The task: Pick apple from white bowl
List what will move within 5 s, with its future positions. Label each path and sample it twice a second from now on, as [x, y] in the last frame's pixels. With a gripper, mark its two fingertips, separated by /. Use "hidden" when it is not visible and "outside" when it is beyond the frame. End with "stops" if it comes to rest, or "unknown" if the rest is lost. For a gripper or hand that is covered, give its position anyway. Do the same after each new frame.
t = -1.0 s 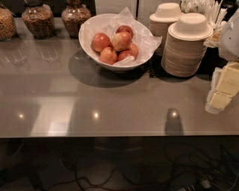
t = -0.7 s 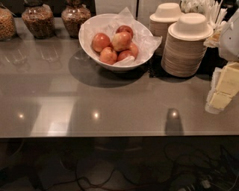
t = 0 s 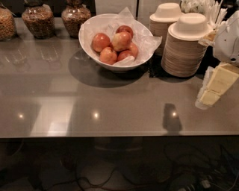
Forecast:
robot gripper with yellow fingers: [201, 106]/[201, 42] [180, 92]/[184, 34] [159, 78]/[168, 25] [145, 71]/[156, 20] [134, 66]/[147, 16] [131, 62]/[147, 13] [126, 54]/[145, 10] [120, 49]/[136, 14] [117, 50]/[131, 20] [115, 52]/[129, 22] [114, 53]/[128, 25]

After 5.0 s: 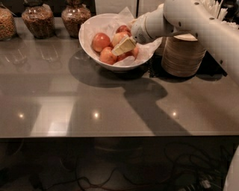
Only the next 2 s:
red-yellow apple: [121, 41] [121, 41] [121, 41] [124, 39] [128, 34]
robot gripper with yellow fingers: [114, 53]/[128, 25] [115, 51]/[125, 30] [115, 51]/[124, 32] [117, 49]/[127, 29] [122, 45]/[131, 24]

